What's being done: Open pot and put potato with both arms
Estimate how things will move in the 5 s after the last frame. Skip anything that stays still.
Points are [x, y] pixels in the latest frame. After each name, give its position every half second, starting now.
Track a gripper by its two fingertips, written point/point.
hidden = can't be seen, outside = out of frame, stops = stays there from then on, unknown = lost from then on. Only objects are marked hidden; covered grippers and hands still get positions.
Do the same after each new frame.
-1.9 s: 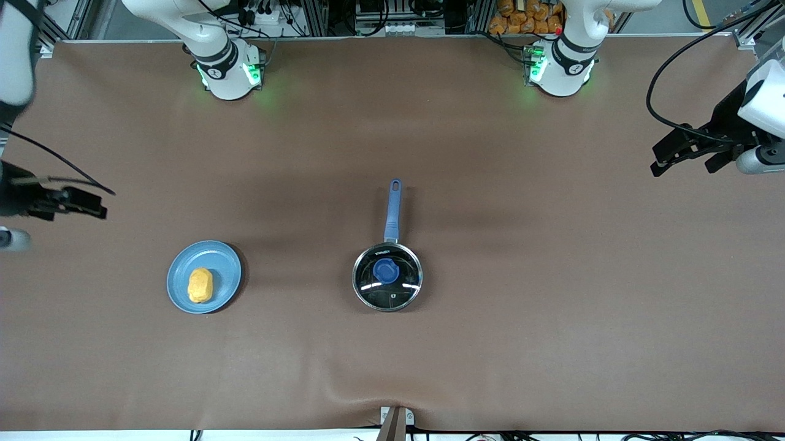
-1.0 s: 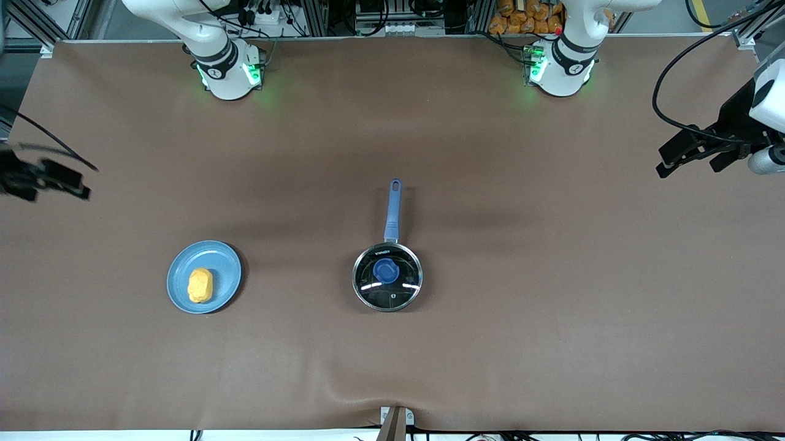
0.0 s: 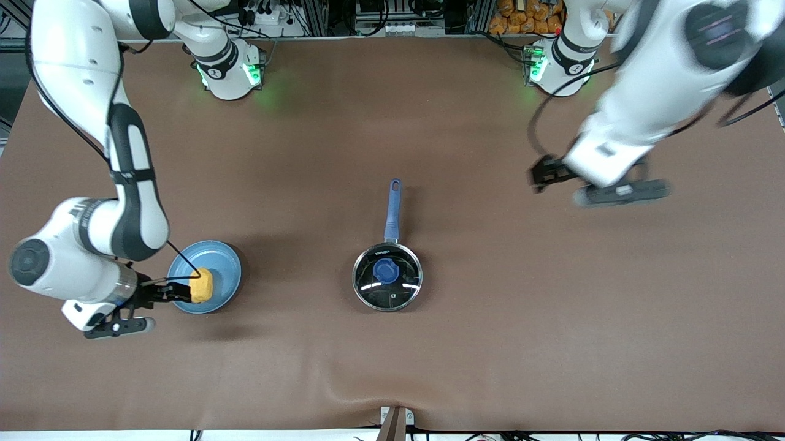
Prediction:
yellow potato: [200, 285] [200, 285] [200, 285] [200, 285] [198, 285] [194, 285] [213, 281] [238, 274] [262, 265] [322, 244] [372, 248]
glass lid with blue knob: [388, 277] [388, 277] [388, 277] [388, 277] [388, 277] [388, 277] [388, 277] [391, 277] [410, 281] [482, 275] [538, 272]
robot's left gripper: [539, 189]/[586, 186] [444, 228]/[486, 224] [391, 248]/[429, 243] [374, 257]/[411, 254] [368, 272]/[403, 270] [366, 272]/[401, 270] [369, 273]/[398, 272] [370, 275]/[392, 273] [391, 279]/[415, 276] [468, 271]/[492, 269] [526, 270]/[547, 272]
robot's right gripper: [153, 304]/[188, 299] [175, 304]/[208, 299] [179, 299]/[210, 295] [190, 299]/[208, 296] [190, 299]/[208, 296] [185, 298]/[204, 295] [203, 296]/[222, 292] [231, 288]/[250, 286] [250, 281]/[271, 278] [309, 258]/[330, 256] [361, 262]/[381, 260]

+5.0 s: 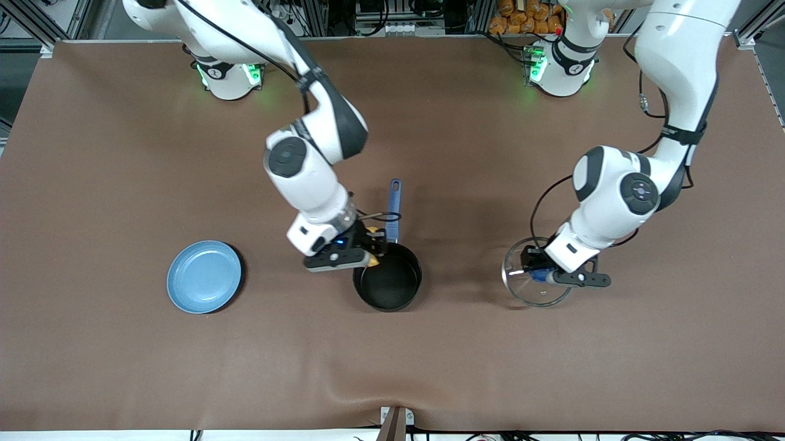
yellow potato: [372, 247] [390, 258] hidden hidden hidden hidden hidden [388, 289] stops
robot's left gripper: [524, 270]/[546, 272] [526, 263]/[547, 265] [535, 261]/[555, 264] [533, 260]/[562, 265] [563, 257]/[596, 262] [625, 222]/[669, 225] [654, 214]/[700, 212] [664, 215]/[710, 212] [669, 187]/[720, 185] [652, 153]/[702, 155] [653, 158]/[703, 159]
robot's right gripper: [359, 262]/[379, 259] [382, 270]/[401, 267] [380, 286]/[400, 283] [376, 291]/[395, 288] [379, 294]/[397, 290] [377, 295]/[398, 291] [372, 300]/[406, 292] [351, 288]/[389, 281] [296, 270]/[339, 267] [199, 264]/[244, 264] [126, 247]/[171, 245]

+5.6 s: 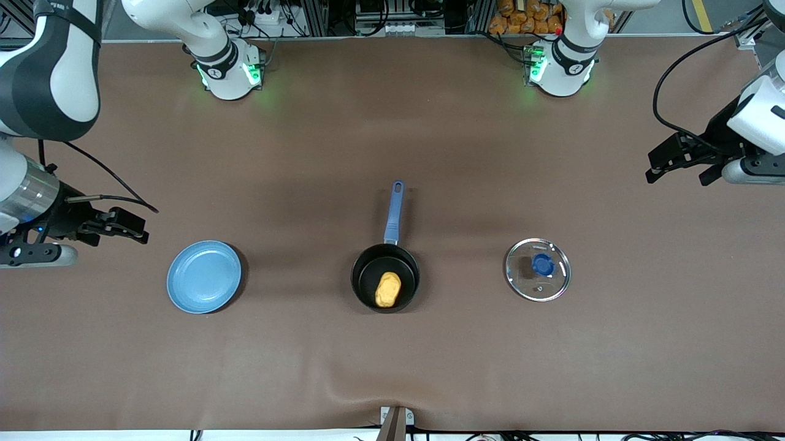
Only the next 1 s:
robot's right gripper: [101, 242]/[145, 239] [98, 247]/[141, 246] [79, 237]/[124, 236]

